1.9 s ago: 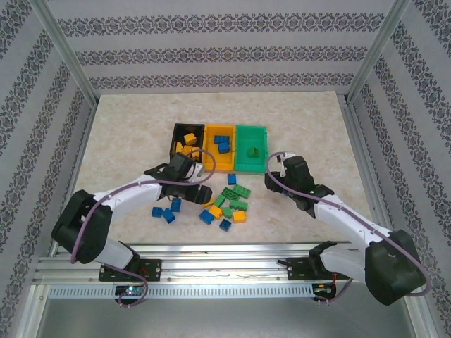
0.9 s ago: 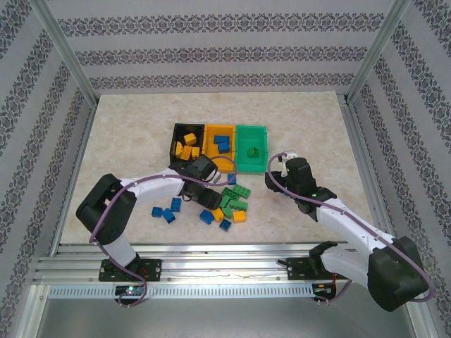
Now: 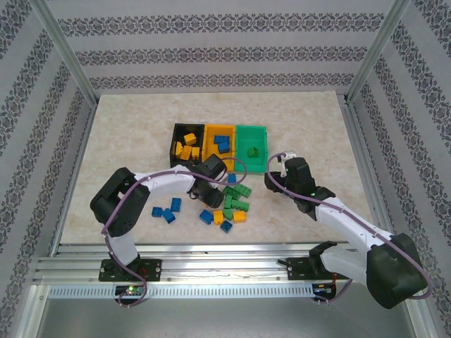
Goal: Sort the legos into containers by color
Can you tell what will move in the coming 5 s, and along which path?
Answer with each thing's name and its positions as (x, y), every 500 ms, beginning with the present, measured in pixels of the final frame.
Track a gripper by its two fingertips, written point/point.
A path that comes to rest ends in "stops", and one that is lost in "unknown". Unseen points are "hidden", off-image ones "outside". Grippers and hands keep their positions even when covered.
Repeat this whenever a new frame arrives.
narrow yellow brick: (209, 204) (206, 199) (191, 185) (182, 177) hidden hidden hidden hidden hidden hidden (192, 145)
robot's left gripper: (207, 196)/(216, 202) (207, 192)/(214, 196) (184, 156)/(193, 157) (184, 134)/(194, 133) (169, 169)/(182, 168) (170, 193)/(186, 193) (173, 191)/(184, 191) (175, 185)/(185, 186) (180, 147)/(191, 148) (179, 145)/(197, 146) (169, 158)/(187, 157)
robot's right gripper: (268, 175)/(281, 173) (268, 175)/(280, 174) (266, 176)/(278, 175) (266, 175)/(278, 174) (265, 177)/(277, 175) (263, 178)/(276, 177) (263, 178)/(275, 177) (263, 178)/(276, 177) (263, 179)/(275, 177) (262, 180)/(275, 178) (253, 186)/(265, 183)

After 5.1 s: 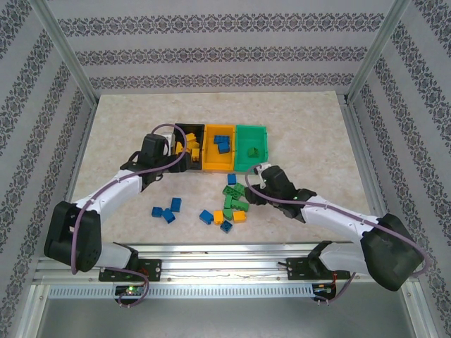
square yellow brick: (239, 216) hidden hidden hidden hidden hidden hidden (193, 150) stops
robot's left gripper: (169, 159)/(187, 158) (171, 165)/(187, 164) (170, 164)/(186, 164) (172, 165)/(188, 165) (172, 165)/(188, 165) (165, 167)/(181, 165) (153, 172)/(169, 166) (152, 170)/(168, 165) (153, 170)/(168, 165) (155, 169)/(170, 164) (157, 168)/(172, 164)
robot's right gripper: (248, 190)/(259, 187) (236, 217)/(247, 211) (230, 217)/(243, 212) (234, 218)/(248, 214) (236, 218)/(248, 214) (226, 209)/(235, 206) (194, 162)/(203, 160) (185, 135)/(196, 133) (183, 164)/(195, 159) (200, 208)/(211, 201) (209, 222)/(221, 216)

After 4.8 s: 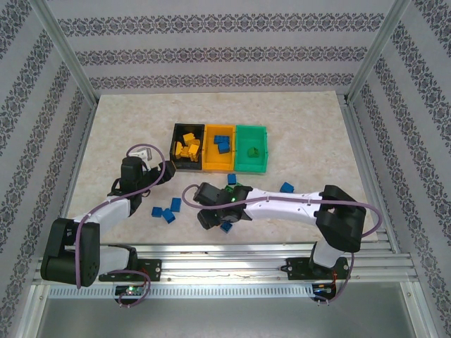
stepped yellow brick: hidden hidden hidden hidden (211, 207) hidden hidden hidden hidden hidden (185, 143)
robot's right gripper: (205, 219)/(216, 212) (211, 223)/(223, 218) (204, 217)/(216, 211) (207, 206)/(219, 201) (202, 204)/(209, 201) (195, 186)/(202, 183) (186, 144)/(193, 142) (185, 143)/(192, 141) (180, 141)/(190, 138) (180, 148)/(191, 144) (226, 184)/(238, 180)

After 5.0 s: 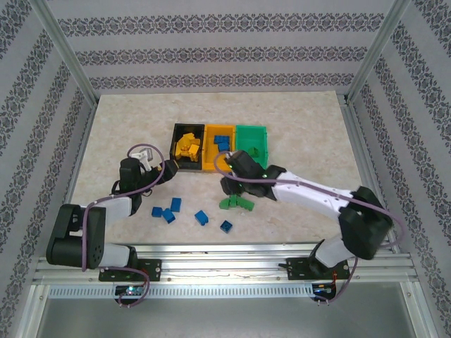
long green brick: (245, 204) hidden hidden hidden hidden (247, 149) stops
robot's left gripper: (163, 169)/(175, 163) (171, 170)/(183, 166) (174, 167)/(188, 164) (186, 167)/(202, 168) (190, 167)/(210, 172) (186, 168)/(208, 173) (196, 170)/(219, 177) (209, 191)/(226, 200) (214, 202)/(228, 214) (218, 201)/(228, 209) (218, 196)/(225, 202)
robot's right gripper: (225, 183)/(237, 179) (243, 206)/(257, 201) (242, 206)/(247, 204) (253, 165)/(258, 165) (241, 141)/(252, 142) (246, 158)/(258, 157) (247, 167)/(258, 165) stops

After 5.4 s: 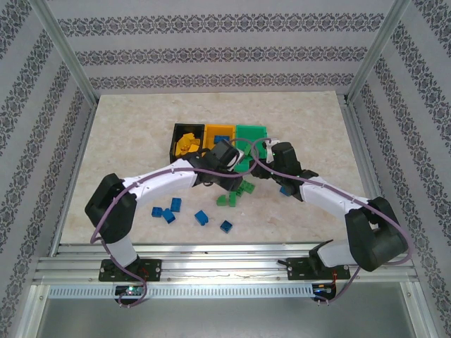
rounded green brick: (221, 201) hidden hidden hidden hidden (255, 151) (255, 151) hidden hidden hidden hidden
robot's left gripper: (226, 175)/(236, 181) (214, 195)/(228, 202) (216, 201)/(224, 205) (225, 181)/(232, 184) (242, 144)/(249, 147) (236, 146)/(250, 152) (221, 179)/(236, 186) (225, 199)/(237, 204) (230, 194)/(234, 196) (246, 144)/(256, 148) (216, 164)/(231, 170)
robot's right gripper: (252, 163)/(264, 161) (254, 160)/(266, 159) (253, 161)/(265, 159) (253, 160)/(265, 159) (263, 160)/(275, 161) (262, 159)/(273, 160) (261, 159)/(272, 161) (260, 160)/(271, 161) (259, 160)/(271, 161) (260, 160)/(271, 161) (242, 174)/(253, 173)

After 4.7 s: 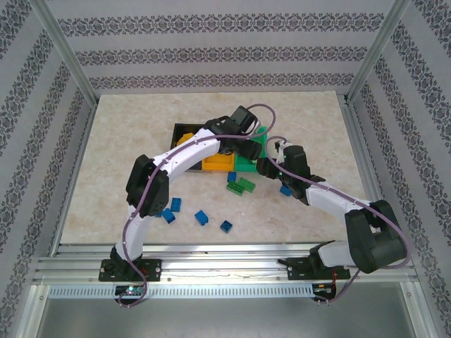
green hollow-bottom plate: (235, 189) (235, 189) (235, 189) (236, 191) (236, 192) hidden hidden (249, 146) hidden (249, 146) (249, 146)
green studded plate: (247, 185) hidden hidden hidden hidden (248, 187) hidden hidden hidden (246, 154) (246, 154)
robot's left gripper: (241, 147)/(255, 153) (198, 171)/(213, 174) (187, 183)/(202, 184) (189, 184)/(203, 184) (189, 186)/(203, 187) (206, 188)/(220, 191) (202, 182)/(218, 183) (185, 180)/(199, 178) (170, 183)/(185, 180) (169, 191)/(184, 188) (171, 190)/(185, 186)
robot's right gripper: (258, 161)/(269, 162) (229, 187)/(240, 183) (222, 184)/(232, 178) (229, 189)/(236, 184) (231, 187)/(235, 183) (242, 148)/(253, 145) (242, 180)/(254, 174) (239, 190)/(251, 183) (244, 182)/(248, 179) (243, 150)/(256, 146) (272, 184)/(289, 183)

